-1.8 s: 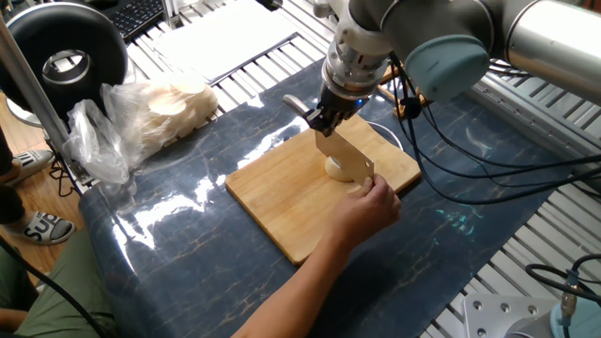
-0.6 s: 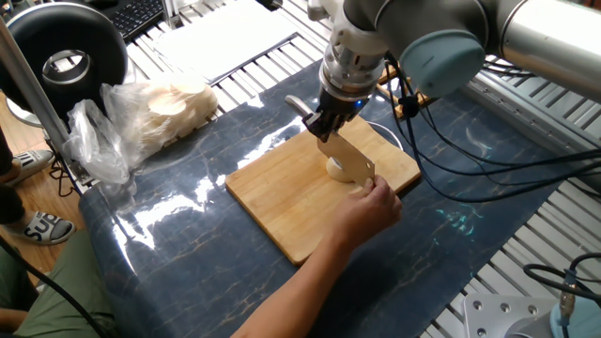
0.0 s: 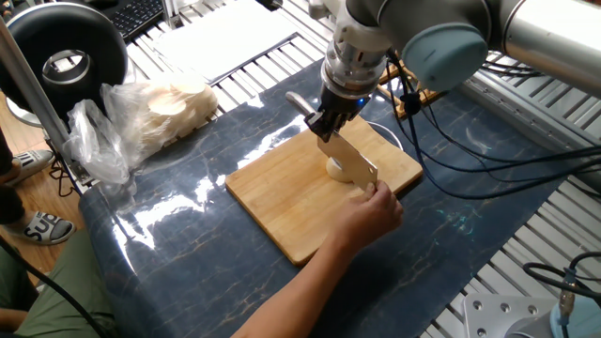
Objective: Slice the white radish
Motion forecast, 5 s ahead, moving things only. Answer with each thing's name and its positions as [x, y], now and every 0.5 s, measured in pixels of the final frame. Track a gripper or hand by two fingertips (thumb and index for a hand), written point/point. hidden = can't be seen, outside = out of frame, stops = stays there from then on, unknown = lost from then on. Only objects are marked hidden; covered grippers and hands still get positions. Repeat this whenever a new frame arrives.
hand on the right: [371, 185]/[380, 180] [371, 191]/[380, 186] [371, 191]/[380, 186] [372, 191]/[381, 185] [372, 190]/[385, 183] [356, 194]/[377, 186] [322, 212]/[338, 198] [335, 210]/[348, 199] [374, 192]/[385, 182] stops
gripper: [322, 140]/[332, 135] [325, 139]/[334, 134] [329, 138]/[335, 135] [333, 137]/[334, 137] [334, 139]/[334, 139] [334, 139]/[334, 139] [333, 138]/[334, 138] [332, 138]/[333, 138] [334, 138]/[335, 137] stops

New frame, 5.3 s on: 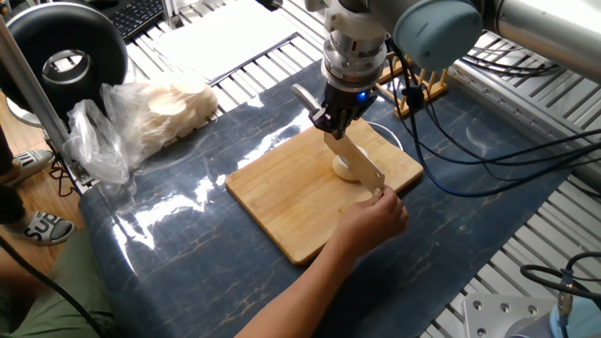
hand on the left: outside [195, 217]/[199, 197] [83, 311]/[90, 302] [76, 315]/[75, 306] [71, 317]/[66, 308] stops
gripper: [338, 137]/[338, 136] [338, 136]/[338, 136] [338, 136]/[338, 136] [336, 134]/[337, 134] [334, 131]/[334, 131] [332, 134]/[332, 134] [331, 137]/[334, 136] [328, 142]/[336, 137] [327, 143]/[334, 139] [325, 145]/[332, 141] [328, 149]/[332, 146]

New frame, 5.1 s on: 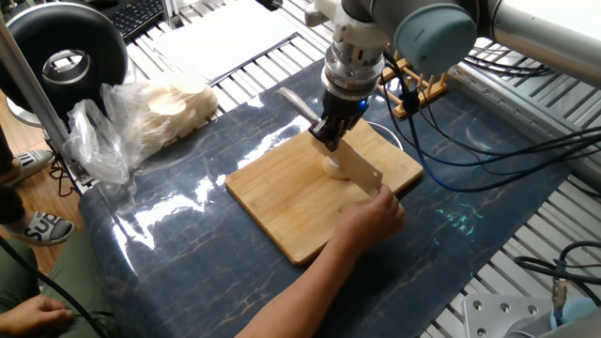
white radish chunk: [340, 162] [344, 161] [349, 155] [349, 147] stops
hand on the right: [376, 192]/[384, 185] [381, 193]/[390, 185] [340, 205]/[358, 196] [249, 248]/[262, 239] [229, 273]/[239, 263] [221, 284]/[230, 273] stops
hand on the left: [71, 315]/[65, 307] [71, 315]/[65, 307] [67, 311]/[61, 306] [53, 303]/[47, 312] [45, 307]/[37, 311] stops
gripper: [329, 149]/[333, 147] [336, 148]/[337, 148] [339, 139]/[339, 139] [337, 134]/[337, 134] [336, 135]/[337, 135] [335, 134]/[335, 134] [333, 134]/[334, 133] [331, 134]/[331, 133] [328, 134]/[329, 134] [327, 135]/[327, 135] [324, 137]/[325, 137]

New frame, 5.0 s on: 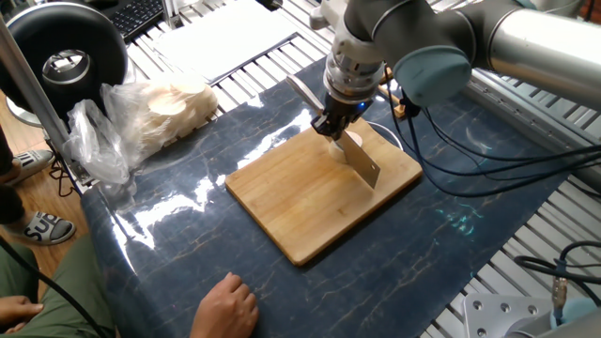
steel cleaver: [344, 145] [344, 145] [343, 145] [343, 145] [339, 146] [338, 148] [346, 144] [350, 139] [351, 134] [347, 128] [346, 124]
gripper: [325, 137]/[325, 137] [323, 139]/[323, 138] [322, 139]/[322, 139] [322, 139]/[323, 139] [321, 141]/[322, 141] [325, 141]/[325, 141] [333, 139]/[333, 138] [339, 133]/[339, 133] [340, 128]/[341, 127] [337, 120]/[337, 120] [334, 115]/[334, 115]

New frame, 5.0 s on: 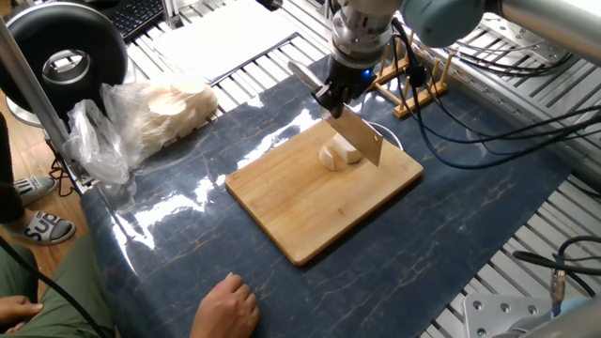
steel cleaver: [346, 124] [347, 127] [348, 130] [348, 131] [349, 132] [350, 132] [350, 133] [350, 134] stops

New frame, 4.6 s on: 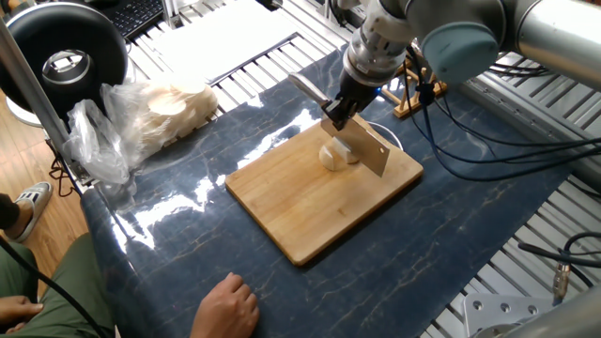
hand on the right: [221, 284]/[230, 273] [221, 284]/[230, 273] [221, 284]/[230, 273] [221, 284]/[230, 273] [221, 284]/[230, 273] [221, 284]/[230, 273] [221, 284]/[230, 273] [221, 283]/[230, 273] [245, 259]/[256, 250] [348, 162]/[362, 156] [373, 149]/[382, 142]
gripper: [335, 123]/[335, 123] [334, 121]/[334, 121] [332, 120]/[332, 120] [333, 121]/[334, 121] [336, 123]/[336, 123] [337, 124]/[337, 124] [339, 124]/[339, 124] [334, 122]/[334, 122] [328, 123]/[328, 122] [326, 127]/[330, 125] [324, 130]/[330, 127]

